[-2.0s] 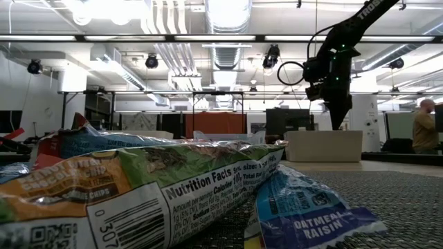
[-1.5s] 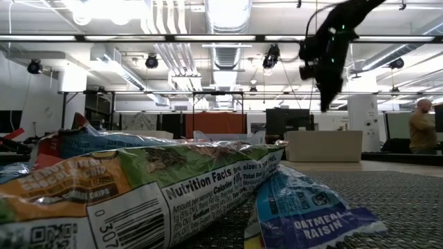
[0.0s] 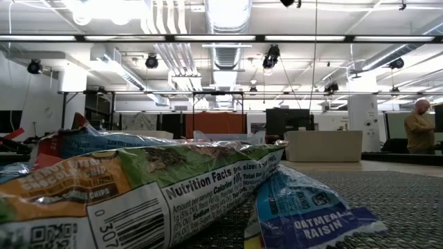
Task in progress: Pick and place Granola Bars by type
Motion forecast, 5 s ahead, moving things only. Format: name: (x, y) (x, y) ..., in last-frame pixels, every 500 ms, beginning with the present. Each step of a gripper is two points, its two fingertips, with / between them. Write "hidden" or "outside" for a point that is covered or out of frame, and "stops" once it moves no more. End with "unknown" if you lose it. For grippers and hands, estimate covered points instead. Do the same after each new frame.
robot's left gripper: outside outside outside outside outside outside outside outside (101, 5)/outside (92, 54)/(111, 31) (96, 78)/(126, 59)

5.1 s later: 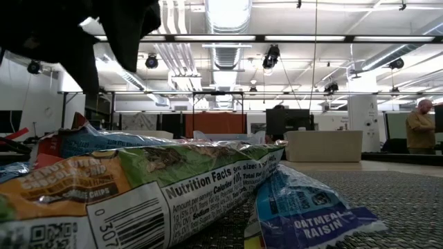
blue and purple granola bar: (59, 174) (59, 174) (59, 174) (59, 174) (59, 174) (62, 172) (63, 170) (66, 155) (91, 106) (144, 94) (174, 64)
green and orange granola bar: (135, 194) (135, 194) (135, 194) (135, 194) (135, 194) (142, 194) (147, 194) stops
blue oatmeal raisin bar: (305, 210) (305, 210) (305, 210) (305, 210) (305, 210) (316, 210) (323, 210) stops
blue and red granola bar: (111, 149) (111, 149) (111, 149) (109, 148) (105, 148) (113, 148) (119, 149) stops
robot's left gripper: (92, 89)/(124, 71) (86, 132)/(118, 121) (85, 147)/(117, 139) (90, 166)/(122, 160) (93, 184)/(126, 179) (91, 187)/(117, 183) (94, 187)/(111, 185) (106, 172)/(120, 169) (133, 116)/(143, 114) (164, 102)/(172, 101) (185, 67)/(191, 65)

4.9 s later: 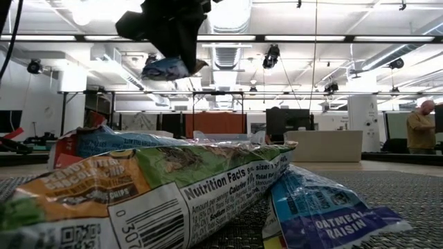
blue and purple granola bar: (174, 68) (177, 46) (185, 46) (196, 52) (199, 57) (203, 57) (214, 65) (224, 89) (226, 116) (221, 126) (219, 129)
robot's left gripper: (184, 72)/(190, 70) (187, 48)/(192, 46) (193, 46)/(197, 44) (203, 51)/(207, 50) (205, 56)/(208, 55) (210, 52)/(212, 51) (219, 56)/(221, 55) (231, 82)/(233, 82) (233, 112)/(234, 112) (230, 123)/(230, 124) (226, 125)/(227, 126)
robot's right gripper: outside outside outside (324, 2)/(324, 2) (317, 8)/(317, 8) (313, 5)/(313, 5) stops

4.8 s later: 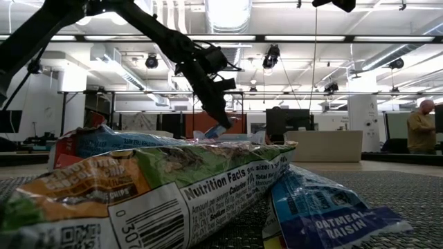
blue and purple granola bar: (219, 129) (219, 129) (219, 129) (219, 129) (225, 131) (226, 140) stops
robot's left gripper: (227, 125)/(228, 126) (226, 125)/(227, 126) (226, 125)/(227, 126) (225, 125)/(226, 126) (228, 119)/(229, 120) (221, 120)/(224, 123) (219, 122)/(220, 126) (217, 116)/(217, 118) (226, 92)/(226, 92) (235, 43)/(235, 43) outside
robot's right gripper: (313, 6)/(313, 6) (313, 6)/(313, 6) (313, 6)/(313, 6) (313, 6)/(313, 6) (313, 6)/(313, 6) (313, 5)/(313, 5) (313, 5)/(313, 5) (313, 5)/(313, 5) (313, 4)/(313, 4) (313, 2)/(313, 2) outside

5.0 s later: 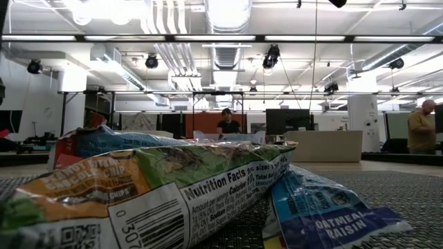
robot's right gripper: outside outside outside outside outside outside outside outside outside outside (302, 6)/(253, 4)

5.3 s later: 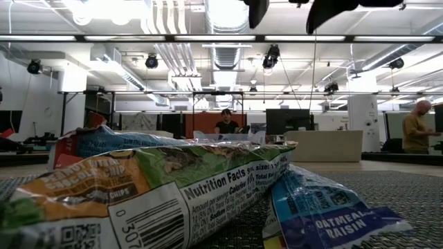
blue oatmeal raisin bar: (323, 210) (323, 210) (323, 210) (323, 210) (323, 210) (325, 210) (332, 210) (333, 210) (333, 210) (334, 210) (340, 210)
robot's right gripper: (306, 29)/(256, 25) (324, 82)/(267, 77) (325, 133)/(267, 127) (315, 131)/(257, 121) (307, 138)/(249, 126) (322, 164)/(264, 154) (329, 176)/(270, 166) (318, 165)/(258, 153) (322, 192)/(260, 179) (322, 197)/(261, 184) (307, 195)/(279, 189)

